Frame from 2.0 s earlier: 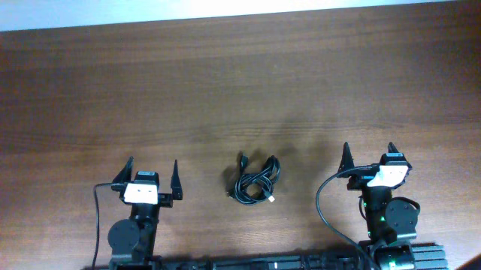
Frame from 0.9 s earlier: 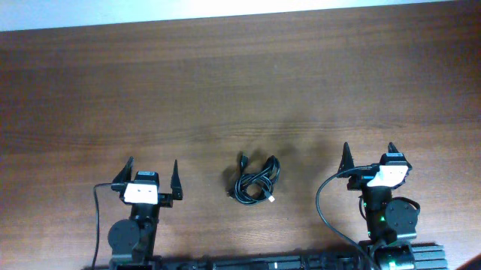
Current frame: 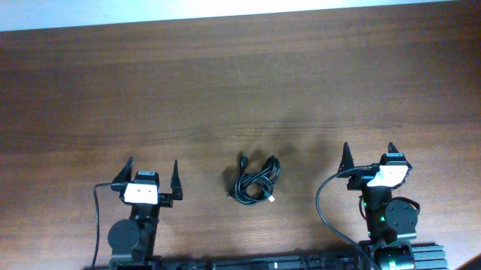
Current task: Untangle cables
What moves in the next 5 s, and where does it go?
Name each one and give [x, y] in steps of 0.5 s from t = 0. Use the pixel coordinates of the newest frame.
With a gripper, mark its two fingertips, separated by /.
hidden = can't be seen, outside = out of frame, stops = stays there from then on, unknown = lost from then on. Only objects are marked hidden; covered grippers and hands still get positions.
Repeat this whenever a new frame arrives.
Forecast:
robot's left gripper: [134, 157]/[175, 161] [134, 157]/[175, 161] [134, 157]/[175, 161] [134, 157]/[175, 161] [134, 157]/[175, 161] [134, 157]/[175, 161] [134, 157]/[175, 161] [134, 157]/[175, 161] [117, 153]/[165, 158] [141, 130]/[184, 145] [171, 130]/[207, 150]

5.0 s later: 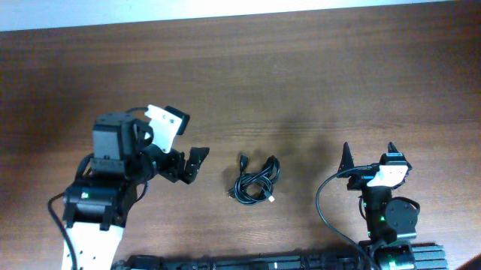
tangled black cable bundle: [256, 182] [256, 182] [256, 182] [256, 182] [256, 182] [268, 163] [279, 144] [290, 127] [300, 119] [301, 115] [292, 121]
robot's left gripper: [171, 130]/[207, 150] [180, 132]/[213, 150] [186, 136]/[217, 154] [220, 169]/[240, 184] [237, 181]/[249, 191] [246, 184]/[246, 184] [277, 127]/[277, 127] [281, 104]/[281, 104] [287, 92]/[287, 92] [296, 93]/[296, 93] [241, 84]/[241, 84]
robot's right gripper: [347, 144]/[387, 144] [347, 144]/[387, 144] [347, 144]/[387, 144] [348, 144]/[389, 143] [348, 144]/[389, 143] [346, 144]/[387, 143] [347, 152]/[389, 145] [331, 137]/[369, 134] [313, 150]/[337, 124] [313, 132]/[313, 132] [303, 136]/[303, 136]

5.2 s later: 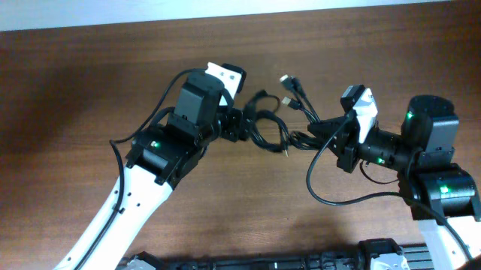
tangled black cable bundle: [288, 125] [331, 110] [338, 101] [332, 100] [332, 105] [333, 110] [333, 103] [307, 85] [301, 83] [319, 88] [331, 91]
robot's left gripper: [225, 97]/[254, 107] [225, 90]/[263, 112] [272, 99]/[293, 141] [303, 120]/[302, 165] [312, 113]/[311, 154] [325, 122]/[323, 146] [327, 128]/[327, 128] [288, 90]/[288, 90] [298, 88]/[298, 88] [323, 103]/[323, 103] [328, 108]/[328, 108]
robot's right gripper: [310, 126]/[310, 125] [340, 104]/[340, 104] [348, 81]/[348, 81] [335, 76]/[335, 76] [330, 81]/[330, 81] [331, 78]/[331, 78] [331, 78]/[331, 78] [322, 69]/[323, 75] [324, 102]/[347, 86] [335, 94]/[339, 92] [341, 91]/[345, 89]

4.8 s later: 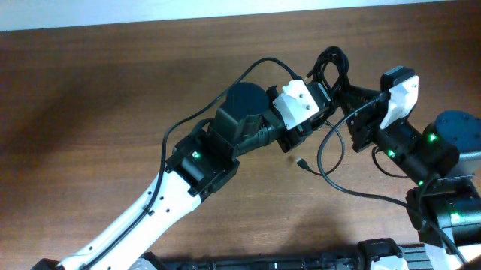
tangled black cable bundle: [329, 92] [334, 91] [334, 97] [334, 102] [328, 109] [328, 106] [334, 106] [333, 105] [329, 110] [322, 115] [319, 120]
robot's left gripper: [324, 103]/[324, 103] [321, 100]/[321, 100] [310, 93]/[310, 93] [328, 107]/[328, 107] [328, 109]/[328, 109] [322, 97]/[322, 97] [334, 110]/[334, 110] [290, 70]/[323, 104] [312, 89]/[321, 108] [313, 93]/[313, 93] [321, 100]/[323, 106]
robot's right gripper: [339, 92]/[346, 88] [345, 89]/[346, 89] [359, 92]/[359, 92] [340, 100]/[373, 86] [345, 92]/[374, 86] [331, 101]/[358, 91] [360, 89]/[369, 88] [366, 79]/[366, 79] [335, 88]/[336, 87] [331, 93]/[334, 89] [334, 91]/[334, 91]

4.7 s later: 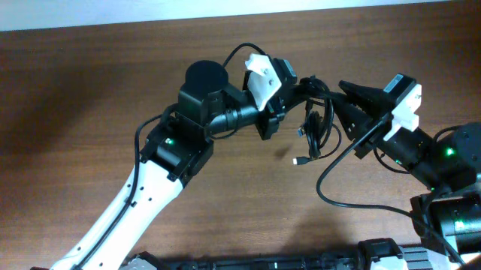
tangled black cable bundle: [316, 117] [320, 122] [324, 127] [319, 134] [316, 137] [311, 133] [307, 128] [313, 133] [319, 136] [314, 128] [310, 120]
robot's left gripper: [310, 94]/[310, 94] [317, 80]/[335, 131] [288, 64]/[302, 111] [297, 101]/[296, 132] [296, 114]/[296, 114] [297, 101]/[297, 101] [292, 93]/[292, 93] [292, 89]/[299, 112] [294, 91]/[300, 129] [300, 98]/[302, 136] [293, 94]/[293, 94]
robot's right gripper: [328, 96]/[337, 85] [338, 86]/[339, 86] [334, 91]/[334, 91] [321, 107]/[321, 107] [319, 111]/[319, 111] [321, 105]/[321, 105] [316, 113]/[316, 112] [315, 117]/[315, 117] [321, 94]/[321, 94] [320, 92]/[320, 91] [315, 100]/[315, 100]

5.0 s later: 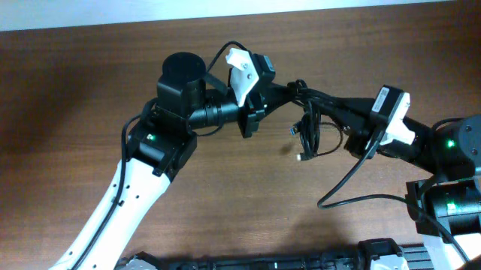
tangled black cable bundle: [310, 120] [309, 127] [307, 133] [310, 120] [303, 102] [302, 96] [302, 100] [295, 100] [291, 89] [291, 79] [305, 77]
robot's left gripper: [293, 94]/[293, 94] [292, 79]/[303, 126] [298, 108]/[299, 108] [286, 102]/[286, 102] [279, 84]/[279, 84] [290, 56]/[290, 57] [301, 77]/[301, 77] [279, 65]/[279, 65] [269, 59]/[269, 59] [271, 50]/[271, 50] [294, 52]/[294, 52]
robot's right gripper: [315, 100]/[315, 100] [317, 103]/[317, 102] [316, 100]/[316, 100] [315, 95]/[315, 94] [312, 94]/[312, 94] [303, 120]/[303, 120] [301, 115]/[303, 110] [305, 110]/[305, 110] [327, 99]/[344, 85] [320, 114]/[344, 95] [308, 123]/[320, 104]

